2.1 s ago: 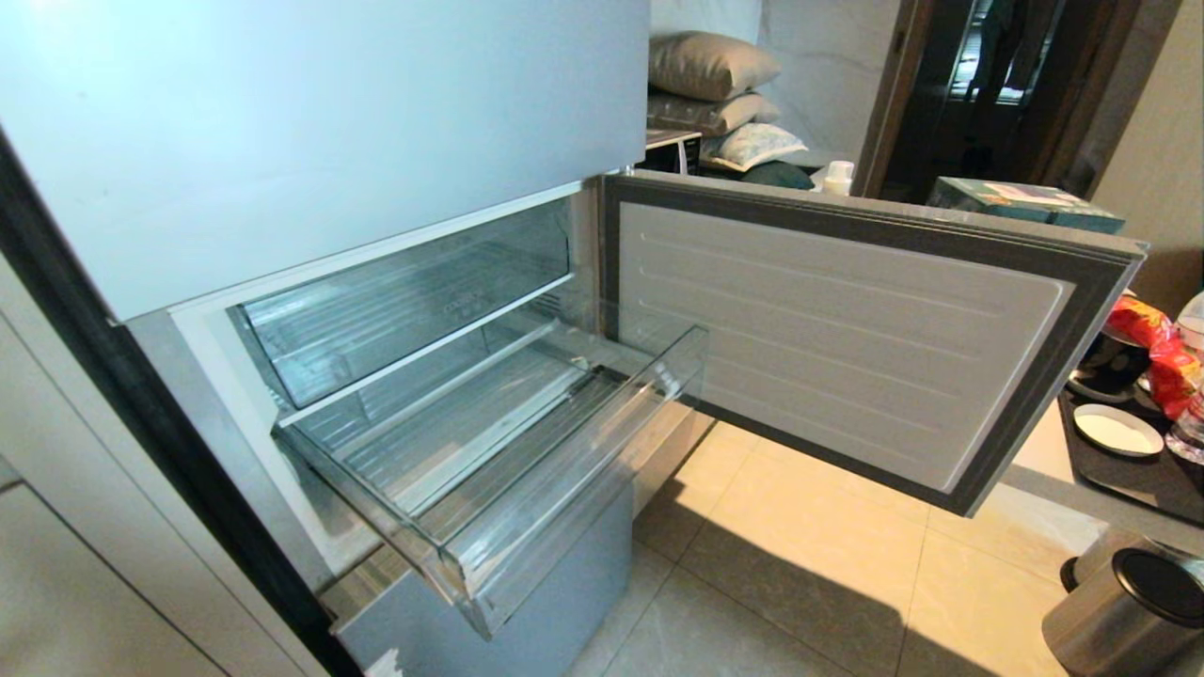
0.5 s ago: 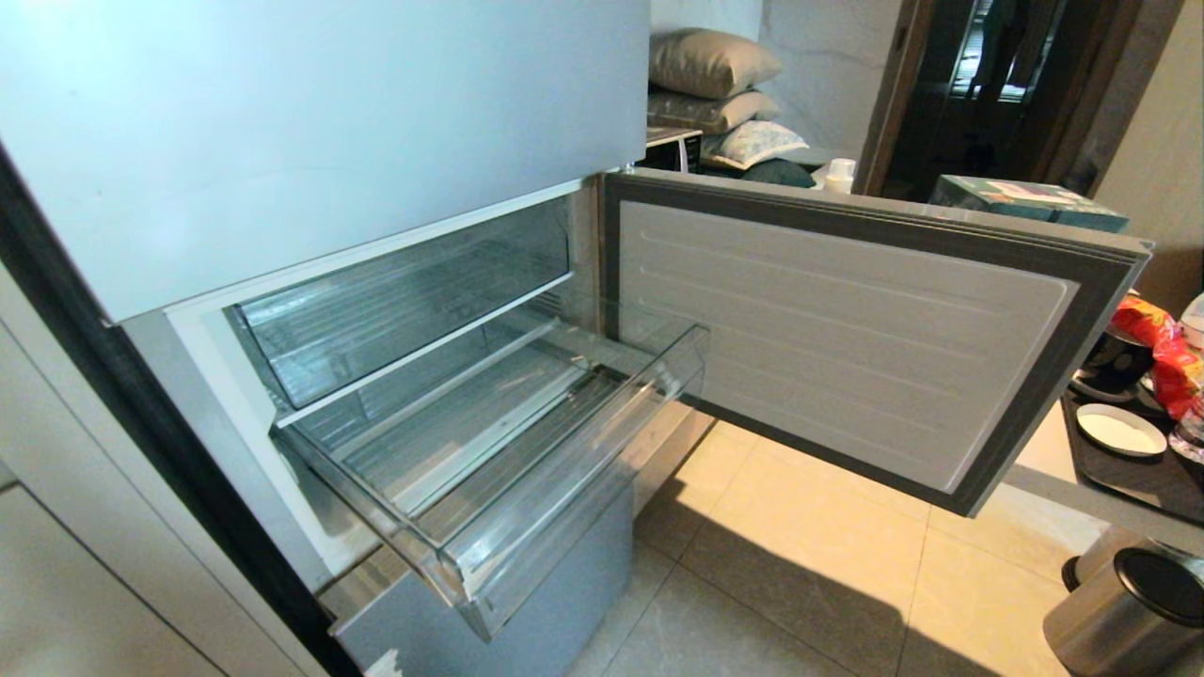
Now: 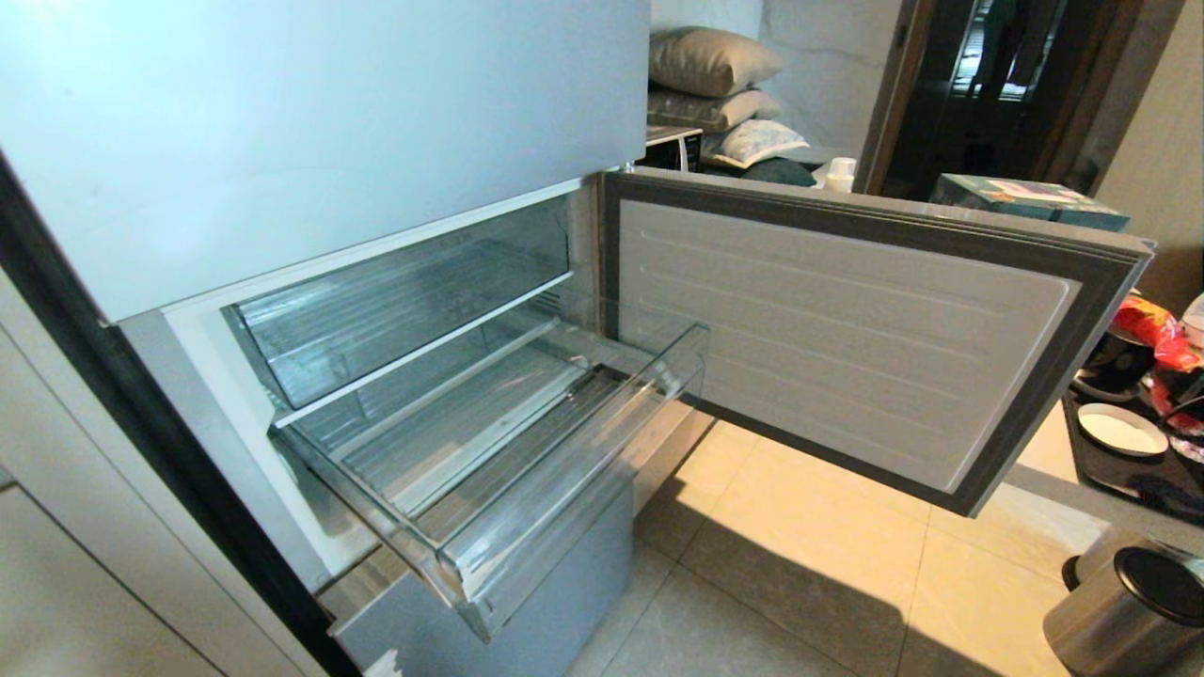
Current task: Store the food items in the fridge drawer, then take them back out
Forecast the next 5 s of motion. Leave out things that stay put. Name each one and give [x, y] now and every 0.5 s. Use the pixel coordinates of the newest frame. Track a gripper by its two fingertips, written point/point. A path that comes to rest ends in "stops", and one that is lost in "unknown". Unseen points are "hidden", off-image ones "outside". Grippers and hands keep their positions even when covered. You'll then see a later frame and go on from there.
red apple: [1185, 393] [1144, 397] [1128, 407] [1120, 411] [1114, 406] [1114, 406] [1114, 406] [1114, 406] hidden hidden hidden
clear plastic fridge drawer: [500, 448] [500, 448] [500, 448] [500, 448] [500, 448] [500, 448] [500, 448] [500, 448] [559, 449] [668, 451] [778, 453]
silver fridge door: [850, 329] [850, 329] [850, 329] [850, 329] [850, 329] [850, 329] [850, 329] [850, 329] [898, 340] [988, 362] [1077, 383]
robot's right gripper: [1161, 367]/outside [1116, 371]/[1171, 397] [1104, 383]/[1158, 408] [1100, 378]/[1166, 409] [1110, 365]/[1185, 400] [1198, 345]/outside outside outside outside stops

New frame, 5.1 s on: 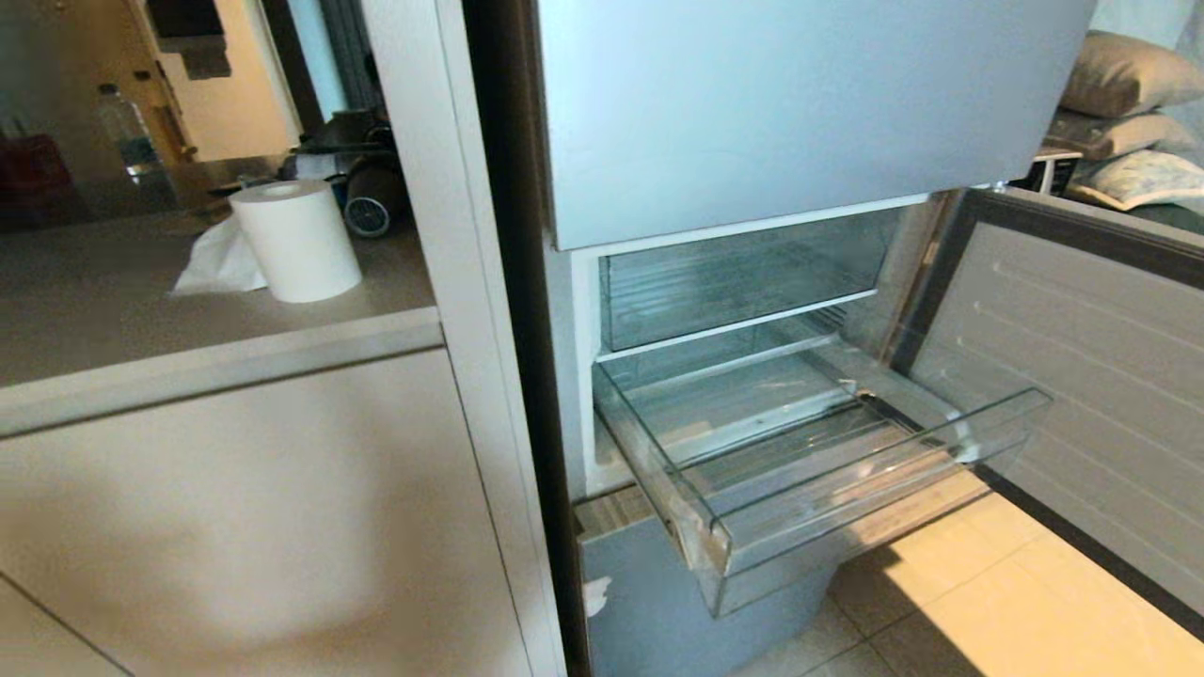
clear plastic fridge drawer: [792, 453] [815, 459] [815, 459] [802, 446] [775, 418] [756, 390] [749, 378] stops
robot's right gripper: outside outside [1041, 607]/[1044, 607] [938, 533]/[940, 533] [849, 438]/[850, 439] [836, 434]/[837, 435] [829, 443]/[830, 443] [934, 475]/[937, 475] [1178, 636]/[1180, 636] outside outside

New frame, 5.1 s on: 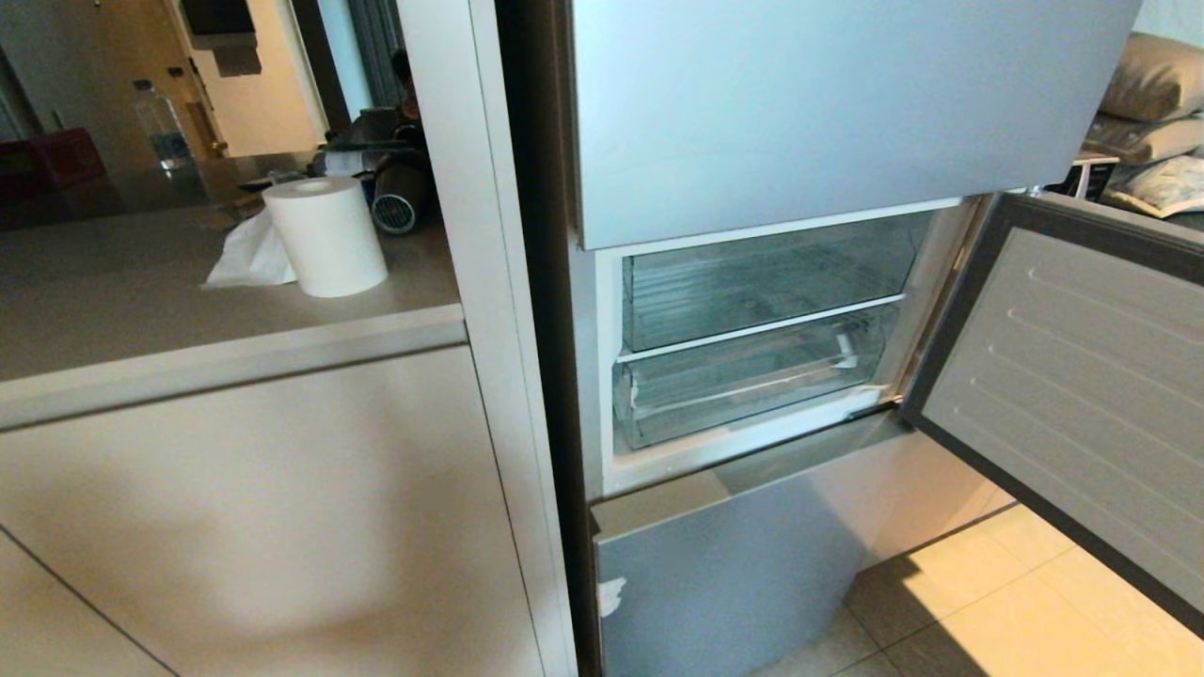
clear plastic fridge drawer: [749, 378] [749, 378] [749, 378] [749, 378] [670, 373] [564, 369] [535, 361] [546, 346] stops
silver fridge door: [1110, 389] [1110, 389] [1110, 389] [1110, 389] [1058, 379] [980, 359] [941, 338] [933, 325] stops

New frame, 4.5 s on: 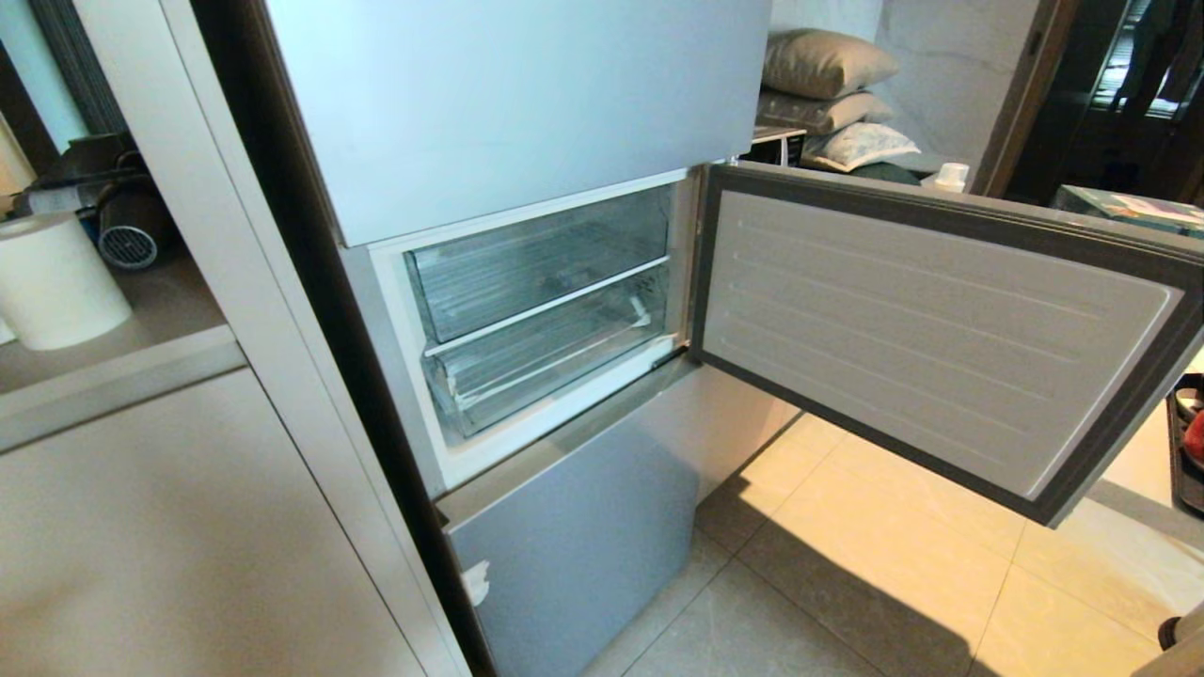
silver fridge door: [933, 325] [933, 325] [933, 325] [933, 325] [933, 325] [925, 344] [884, 380] [784, 402] [697, 394] [673, 387] [578, 354]
robot's right gripper: outside outside outside outside outside [1195, 358]/[1194, 360] outside [1110, 290]/[1111, 291] [863, 338]/[864, 339] [717, 329]/[719, 329] [622, 294]/[623, 295]

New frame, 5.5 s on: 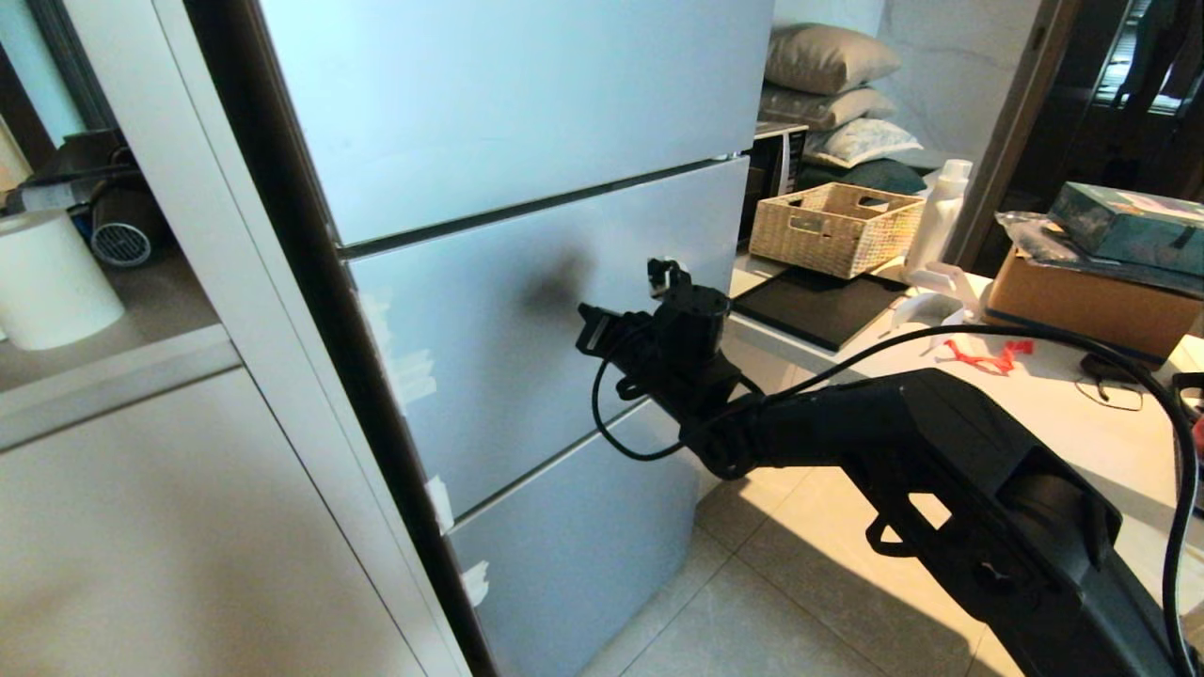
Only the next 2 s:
robot's right gripper: [576, 302]/[578, 302] [611, 321]/[612, 321] [938, 339]/[940, 340] outside outside

